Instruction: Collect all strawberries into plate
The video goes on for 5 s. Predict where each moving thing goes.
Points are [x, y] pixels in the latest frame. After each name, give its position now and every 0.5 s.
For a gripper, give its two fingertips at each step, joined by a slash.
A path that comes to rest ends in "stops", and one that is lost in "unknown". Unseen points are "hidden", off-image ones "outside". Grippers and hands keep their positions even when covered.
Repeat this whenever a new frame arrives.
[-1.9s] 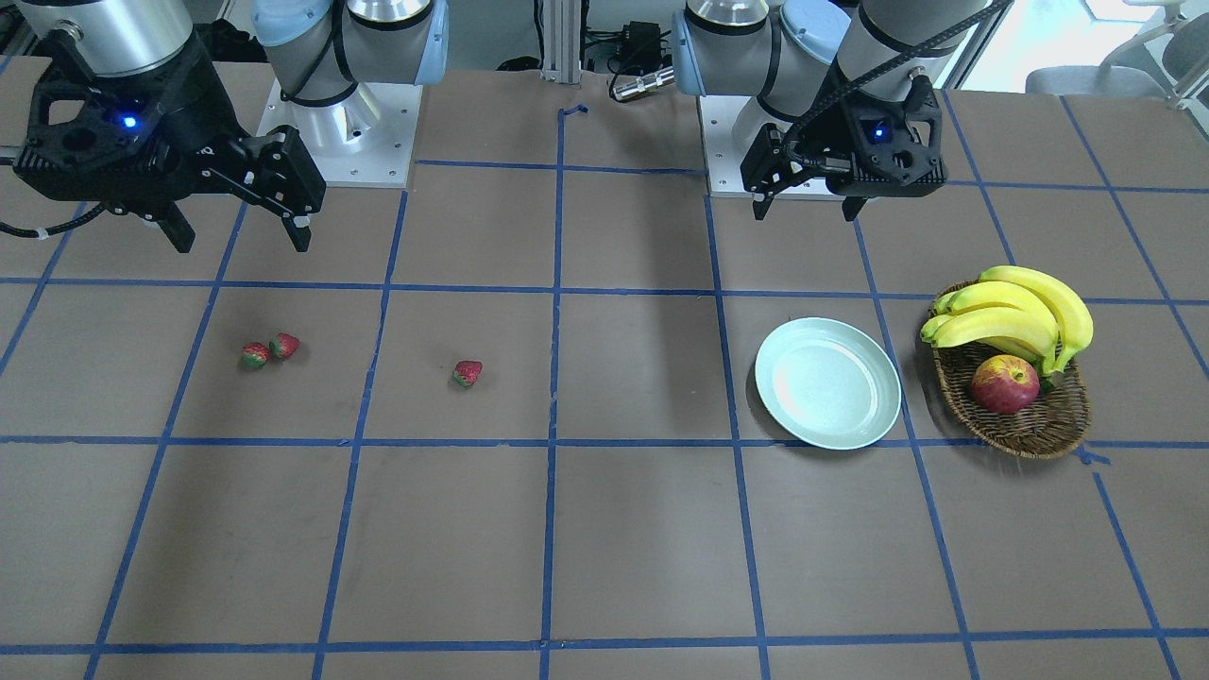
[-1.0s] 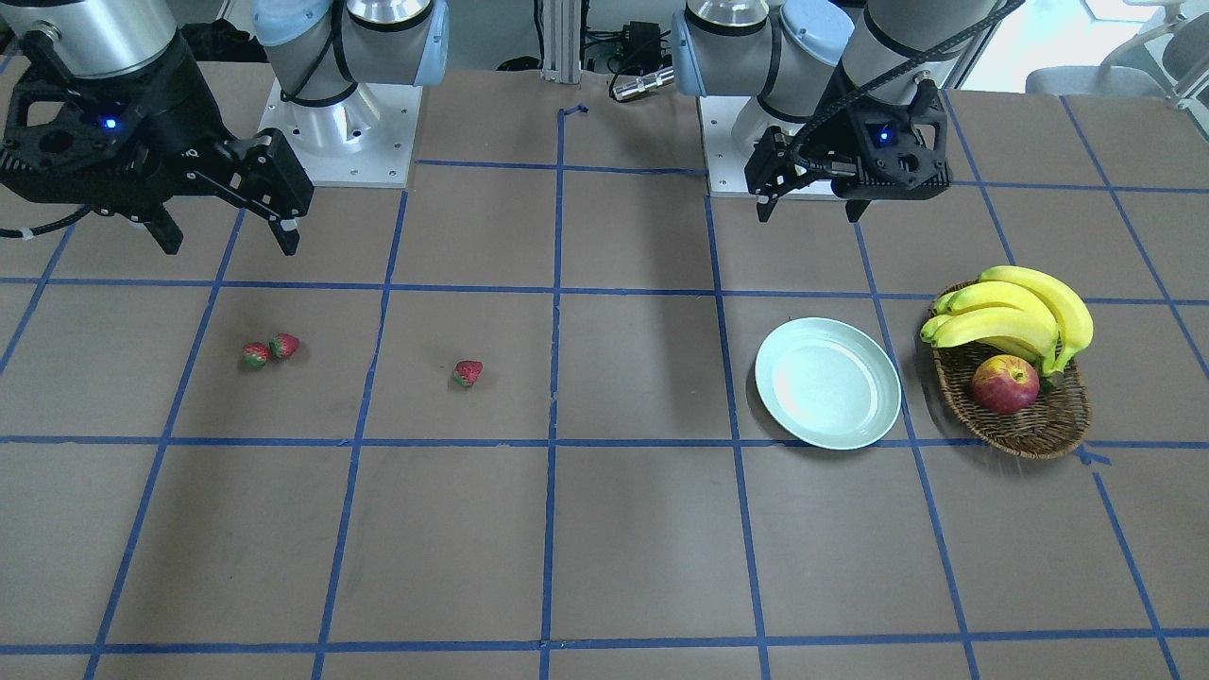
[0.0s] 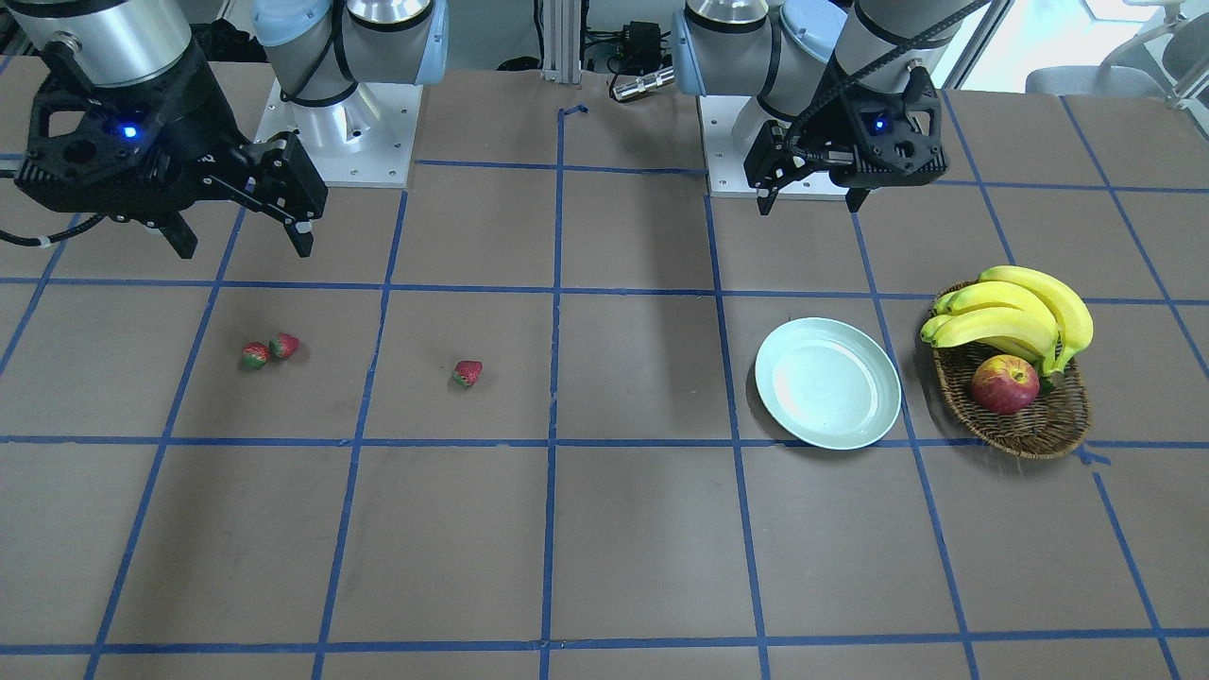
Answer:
red strawberry: [467, 372] [467, 372] hidden hidden hidden hidden [473, 373] [497, 370] [531, 366] [581, 359] [623, 353]
robot's left gripper: [845, 209]/[764, 213] [853, 218]/[771, 221] [863, 232]/[780, 235] [864, 246]/[780, 248] [869, 245]/[785, 248] [864, 247]/[780, 249] [860, 248]/[776, 249] [857, 247]/[774, 249] [859, 243]/[775, 245] stops
robot's right gripper: [305, 248]/[198, 250] [351, 275]/[253, 270] [446, 350]/[374, 317] [466, 385]/[425, 338] [466, 388]/[434, 342] [473, 393]/[444, 350] [479, 383]/[464, 362] [498, 381]/[485, 367] [616, 346]/[596, 341] [634, 352]/[614, 350] [638, 342]/[587, 336]

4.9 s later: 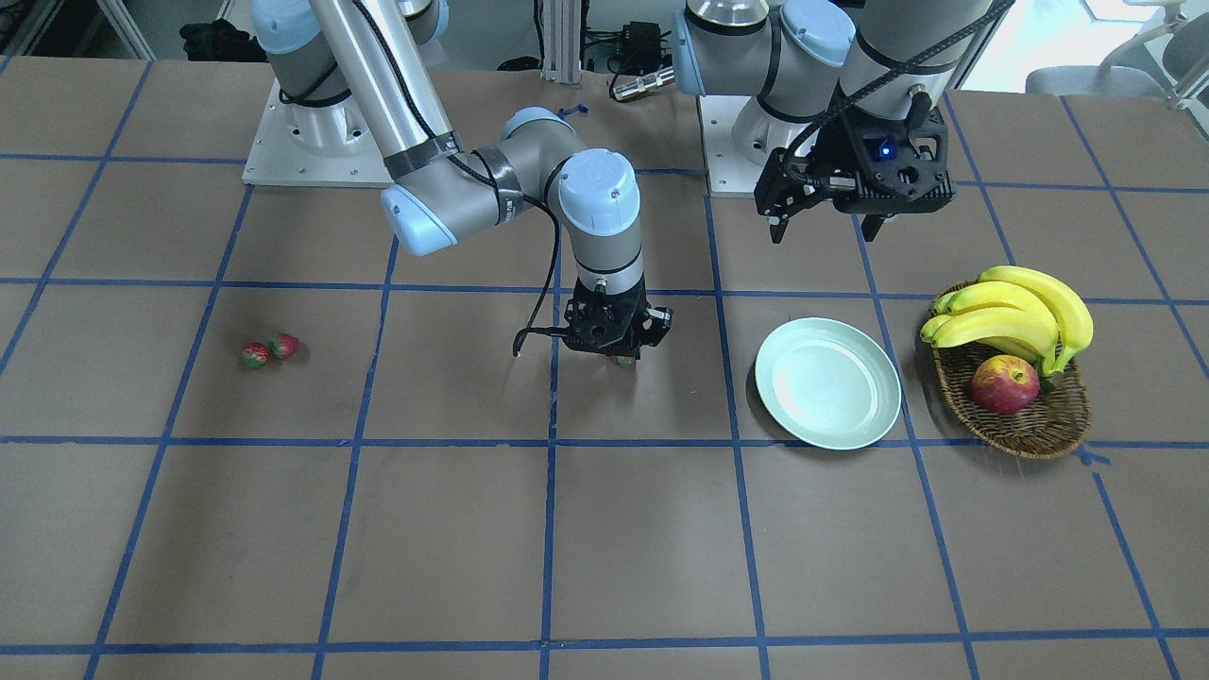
robot's right gripper: [640, 345]/[597, 340] [510, 346]/[443, 330] [339, 372]/[276, 342] [308, 374]/[269, 327] [300, 371]/[268, 322] [294, 368]/[265, 322] [289, 359]/[278, 342] [301, 361]/[285, 346] [463, 343]/[440, 336] [604, 386]/[581, 384] [649, 393]/[626, 390]

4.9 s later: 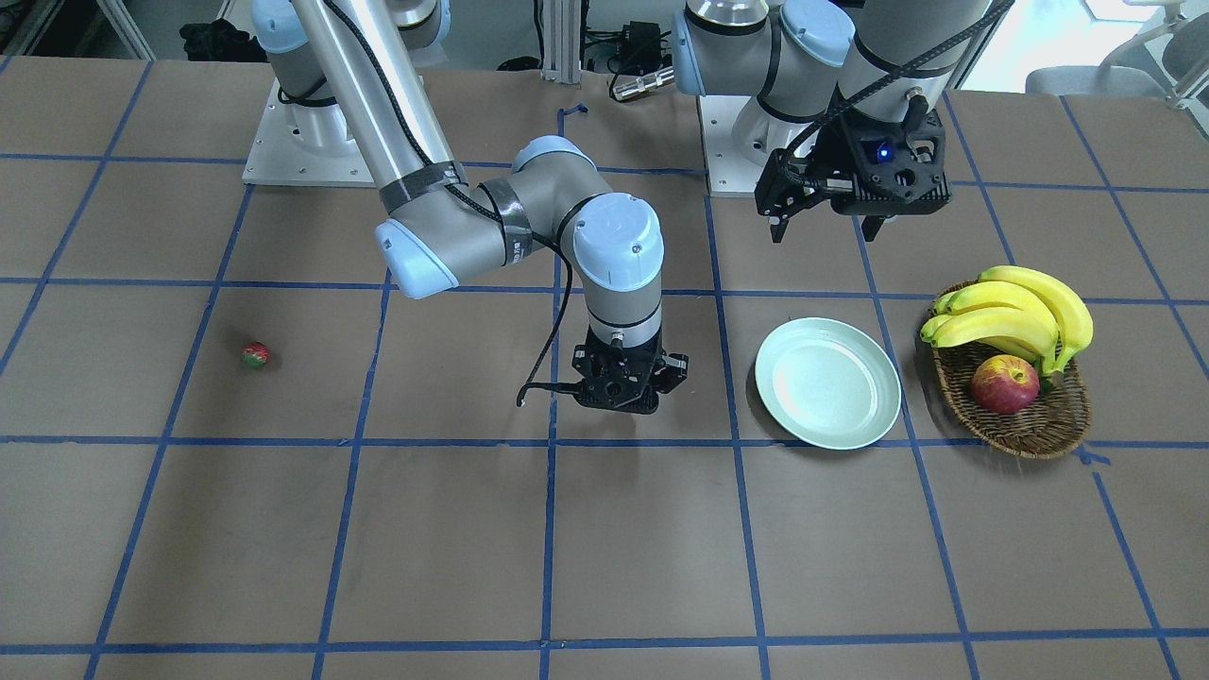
red strawberry: [255, 353] [255, 353] [255, 353] [255, 353] [255, 353] [255, 353] [255, 353] [255, 353] [299, 359] [349, 366] hidden
robot's right gripper: [643, 396]/[621, 393] [665, 378]/[643, 373] [664, 359]/[614, 348] [591, 372]/[522, 361] [379, 388]/[304, 378] [273, 364]/[203, 360] [284, 360]/[217, 361] [277, 359]/[230, 359] [265, 361]/[241, 361] [322, 372]/[298, 370] [519, 370]/[496, 365]

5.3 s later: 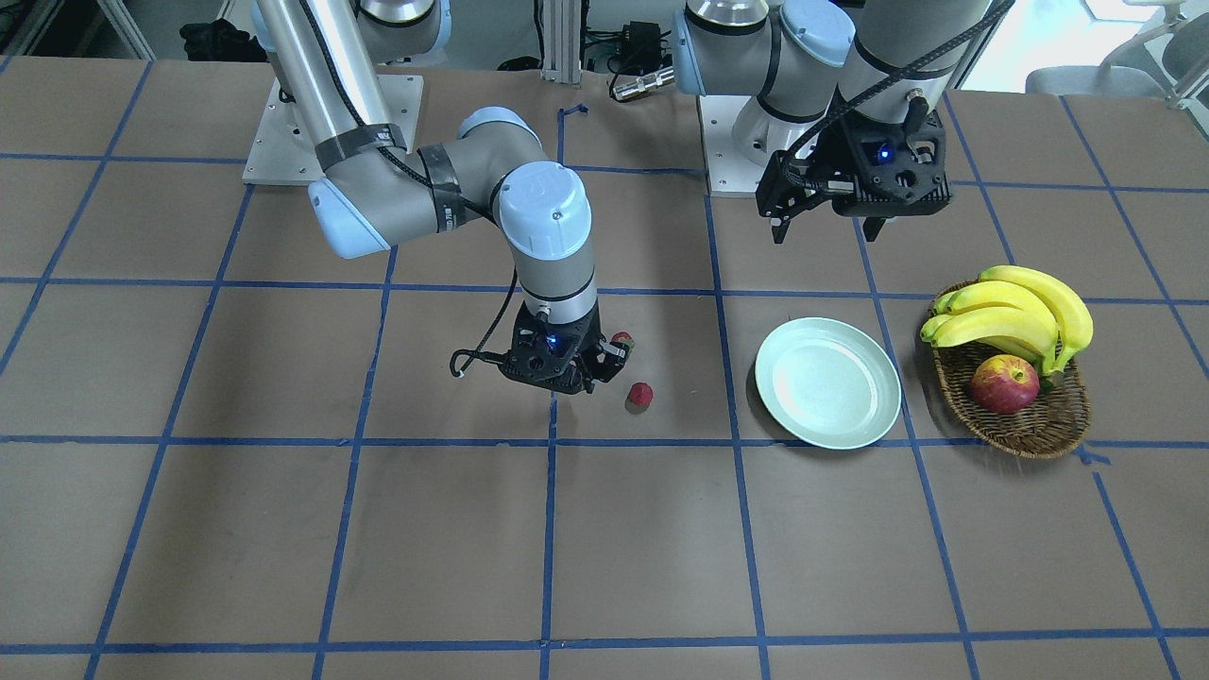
robot's left gripper: [864, 237]/[780, 241] [863, 238]/[780, 241] [864, 238]/[780, 241] [867, 238]/[783, 242] [863, 266]/[781, 271] [800, 319]/[727, 326] [746, 368]/[677, 377] [714, 385]/[649, 397] [700, 389]/[637, 400] [692, 394]/[632, 405] [680, 398]/[630, 407]
robot's right gripper: [586, 384]/[564, 379] [610, 391]/[588, 386] [621, 390]/[575, 379] [610, 389]/[545, 376] [442, 367]/[366, 357] [313, 285]/[211, 280] [321, 199]/[206, 205] [341, 222]/[235, 231] [348, 254]/[249, 262] [321, 259]/[216, 262] [282, 261]/[174, 258]

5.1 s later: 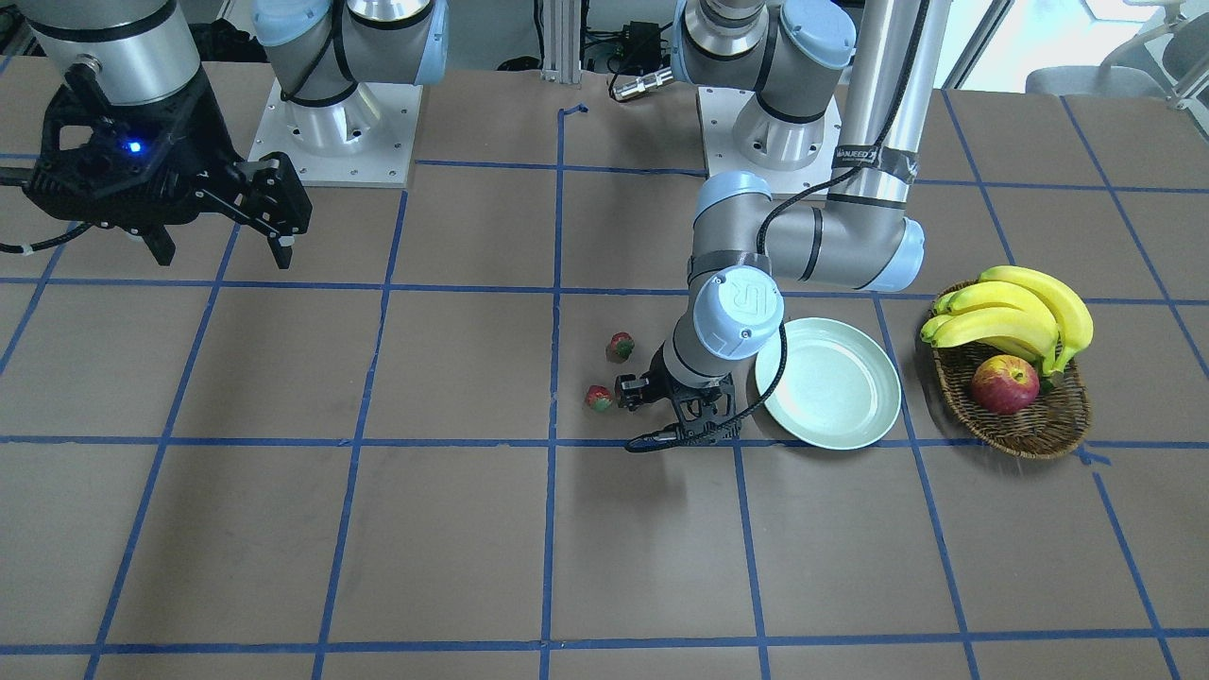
robot's left gripper: [678, 399]/[631, 407] [664, 405]/[642, 409] [678, 411]/[655, 415] [775, 395]/[752, 399] [869, 390]/[845, 393] [873, 381]/[851, 383] [871, 380]/[841, 383] [860, 391]/[795, 402] [757, 405]/[690, 417] [654, 415]/[589, 422] [629, 413]/[570, 418]
robot's right gripper: [280, 261]/[172, 258] [291, 260]/[185, 259] [299, 259]/[194, 260] stops

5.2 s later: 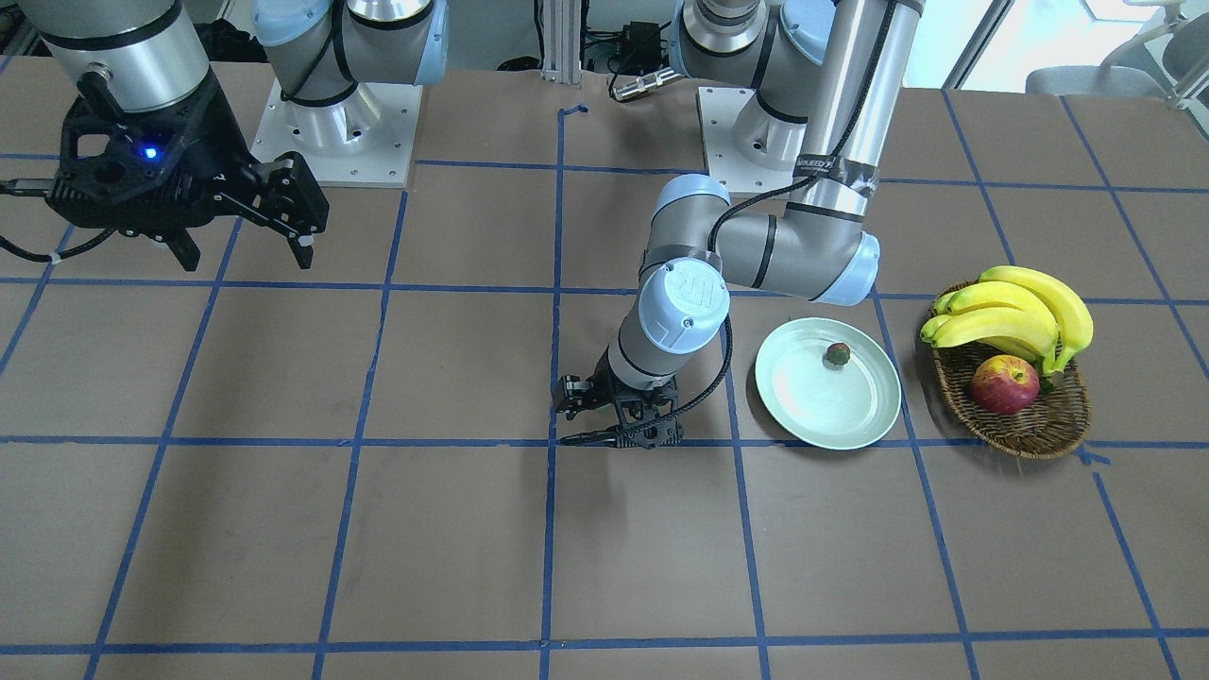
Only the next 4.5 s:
robot's left gripper: [628, 409]/[571, 414] [611, 406]/[585, 408] [647, 410]/[622, 412] [817, 398]/[791, 400] [843, 386]/[819, 388] [840, 382]/[815, 384] [856, 378]/[791, 383] [724, 366]/[658, 372] [651, 350]/[588, 354] [645, 343]/[589, 347]

